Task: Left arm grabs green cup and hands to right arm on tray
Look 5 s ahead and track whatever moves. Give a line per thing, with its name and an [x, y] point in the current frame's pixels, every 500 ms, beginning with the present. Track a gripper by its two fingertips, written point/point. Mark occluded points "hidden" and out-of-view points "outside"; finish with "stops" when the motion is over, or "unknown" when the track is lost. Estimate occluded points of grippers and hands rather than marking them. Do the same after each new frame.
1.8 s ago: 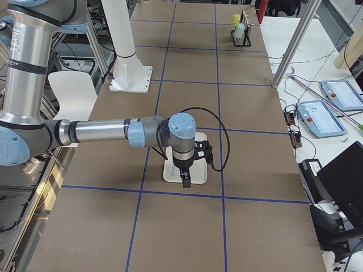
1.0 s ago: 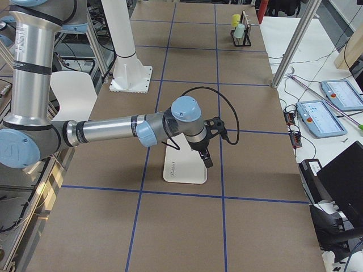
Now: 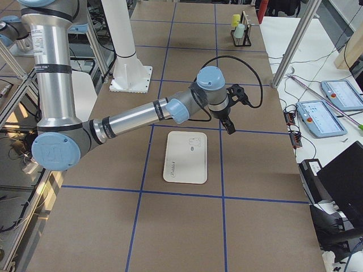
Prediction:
robot's left gripper: outside [228, 2]/[223, 7] [235, 10]/[233, 14] [237, 21]/[236, 26] [238, 28]/[238, 35] [238, 31]/[237, 38] [237, 32]/[236, 39] [236, 32]/[235, 39] [236, 33]/[235, 39] [237, 33]/[236, 37] [237, 29]/[236, 33]

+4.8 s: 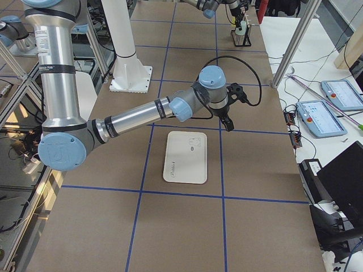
pale green cup: [241, 28] [240, 23] [239, 19] [238, 15] [234, 13] [230, 12] [226, 11] [217, 7] [207, 3] [202, 3] [198, 2]
robot's left gripper: [238, 31]/[237, 35] [236, 25]/[235, 29] [235, 15]/[234, 17] [234, 17]/[235, 18] [234, 19]/[235, 19] [230, 22]/[232, 20] [223, 18]/[225, 14] [211, 14]/[213, 8] [201, 7]/outside [198, 3]/outside [193, 6]/outside
robot's right gripper: [219, 115]/[229, 129] [219, 114]/[229, 129] [219, 113]/[229, 128] [224, 98]/[231, 113] [226, 66]/[231, 82] [228, 45]/[230, 62] [223, 33]/[226, 50] [215, 20]/[219, 38] [201, 8]/[206, 26] [189, 2]/[194, 19] outside/[194, 13]

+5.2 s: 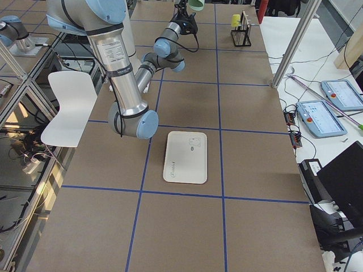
robot's right gripper: outside/[194, 13] outside/[195, 12] outside/[196, 10] outside/[196, 7] outside/[196, 4] outside/[196, 2] outside/[196, 2] outside/[196, 1] stops

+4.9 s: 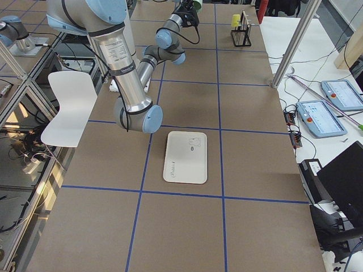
pale green cup: [196, 3] [203, 16] [210, 29] [218, 45] [223, 65] [219, 85] [214, 106] [210, 122] [203, 129] [198, 136] [195, 140]
robot's left gripper: [189, 11]/outside [191, 12]/outside [192, 14]/[194, 1] [198, 22]/[200, 12] [207, 31]/[207, 26] [213, 27]/[212, 27] [211, 17]/[208, 21] [206, 8]/[203, 13] [201, 1]/[199, 6] [197, 1]/[196, 6] [197, 2]/[196, 7]
robot's right gripper: outside [196, 3]/[196, 4] [205, 18]/[206, 19] [219, 40]/[219, 40] [227, 65]/[227, 65] [227, 93]/[227, 93] [216, 109]/[216, 110] [207, 118]/[207, 119] [201, 122]/[201, 123] [197, 129]/[197, 129] [195, 133]/[195, 134]

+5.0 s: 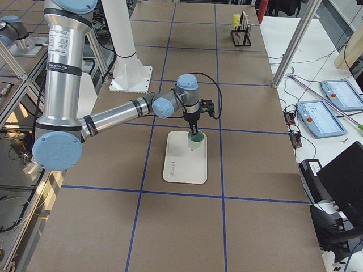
pale green cup: [195, 141] [194, 144] [193, 147] [192, 150] [192, 150] [192, 150] [192, 150] hidden hidden hidden hidden
robot's right gripper: [195, 134]/[195, 135] [194, 142]/[194, 143] [193, 144]/[193, 145] [192, 138]/[194, 147] [195, 133]/[198, 146] [202, 142]/[208, 157] [189, 166]/[194, 183] [185, 178]/[190, 197] [188, 173]/[192, 192] stops

